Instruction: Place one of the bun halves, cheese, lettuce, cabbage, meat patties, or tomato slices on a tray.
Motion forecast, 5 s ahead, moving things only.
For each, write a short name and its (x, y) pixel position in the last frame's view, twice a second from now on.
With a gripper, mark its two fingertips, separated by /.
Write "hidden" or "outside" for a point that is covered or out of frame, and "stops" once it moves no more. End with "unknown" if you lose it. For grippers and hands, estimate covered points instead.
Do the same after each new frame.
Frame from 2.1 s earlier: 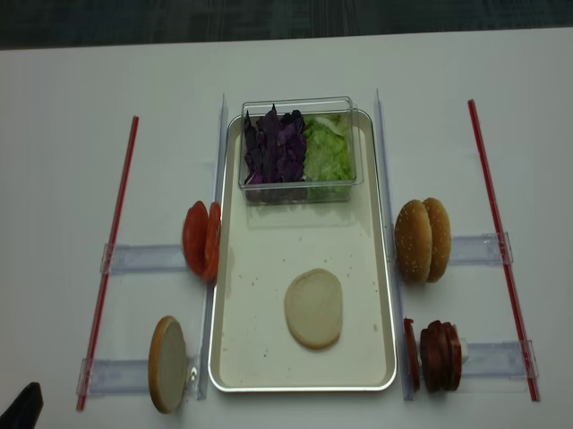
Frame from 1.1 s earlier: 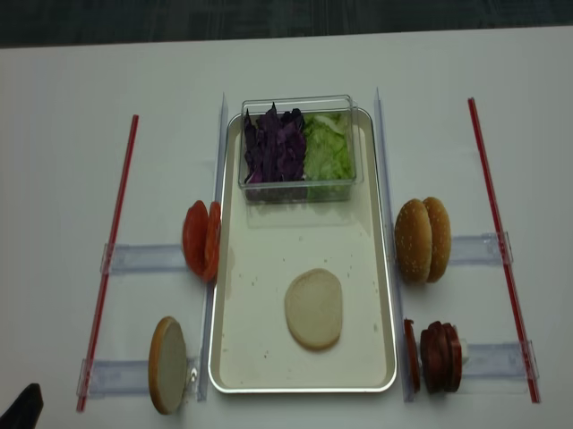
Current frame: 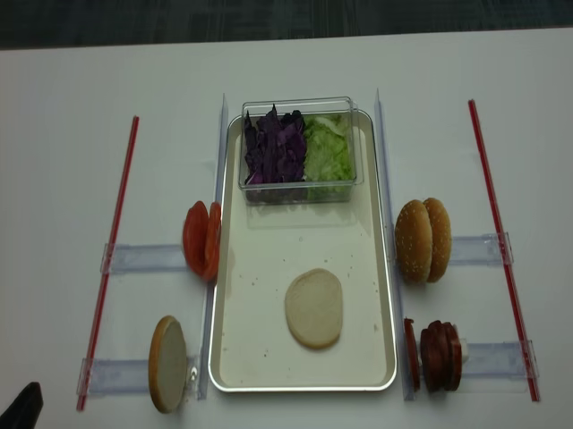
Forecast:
right gripper: outside outside outside outside (511, 110)/(562, 107) (496, 94)/(539, 90) (483, 84)/(522, 80) (469, 76)/(506, 72) (431, 81)/(466, 76) (373, 100)/(406, 92) (334, 131)/(364, 121)

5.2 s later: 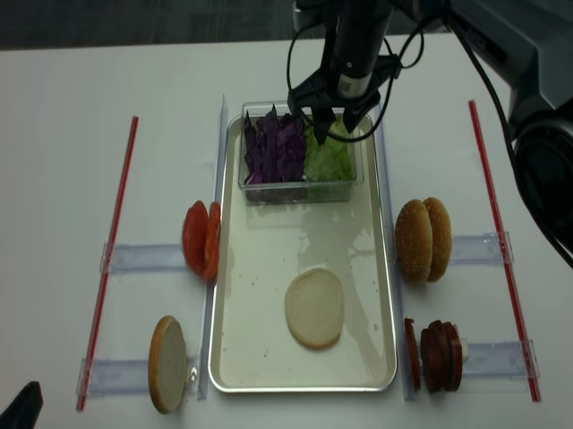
green lettuce leaf: (328, 154) (328, 154) (328, 154) (328, 155) (329, 158) (329, 158) (329, 158) (329, 157) (329, 153) (329, 144) (327, 128)
right gripper: (321, 145)/(350, 133) (316, 154)/(344, 143) (315, 162)/(341, 153) (318, 171)/(341, 162) (318, 176)/(341, 167) (321, 176)/(338, 169) (325, 174)/(334, 170) (328, 171)/(331, 169) (327, 161)/(331, 159) (326, 146)/(330, 144) (325, 125)/(328, 123)

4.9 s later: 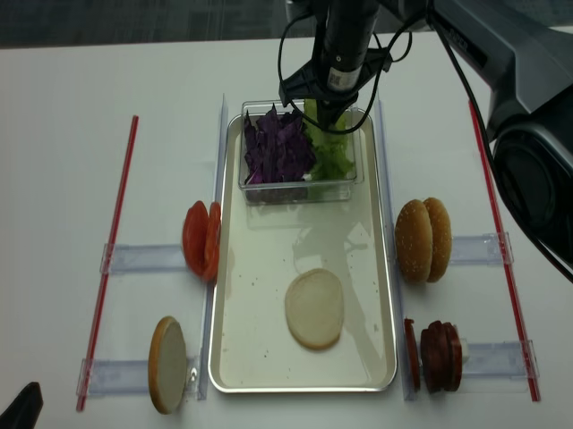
green lettuce leaf: (328, 132) (327, 115) (326, 97) (351, 165) (352, 240) (335, 272) (329, 285) (321, 299) (317, 307) (316, 312) (314, 314)
right gripper: (325, 130)/(329, 128) (324, 112)/(328, 110) (323, 92)/(327, 90) (348, 162)/(351, 161) (347, 240)/(350, 238) (328, 272)/(331, 270) (323, 287)/(327, 285) (316, 303)/(320, 301) (313, 311)/(317, 309) (304, 321)/(322, 309) (295, 331)/(336, 301)

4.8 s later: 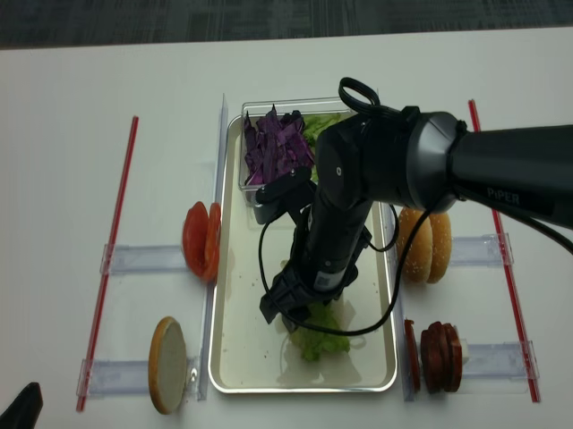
right gripper: (291, 332)/(333, 302) (300, 328)/(340, 299) (297, 299)/(335, 270) (288, 270)/(324, 237) (279, 248)/(317, 215) (297, 221)/(337, 192) (382, 156)/(424, 141) (448, 117)/(490, 112) (493, 105)/(535, 105) (499, 128)/(541, 129) (508, 171)/(553, 174)

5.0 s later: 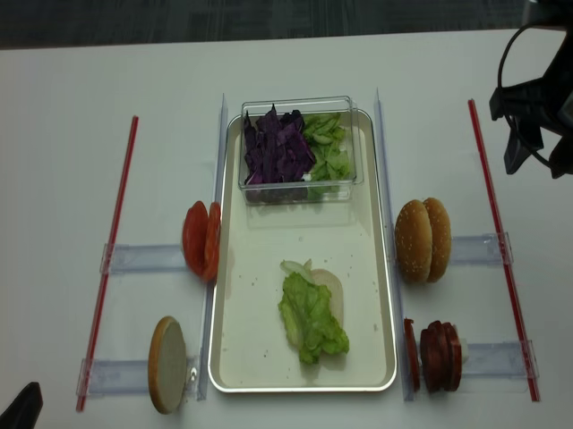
right gripper: (509, 174)/(554, 178) (521, 198)/(569, 206) outside outside outside outside outside outside outside outside outside

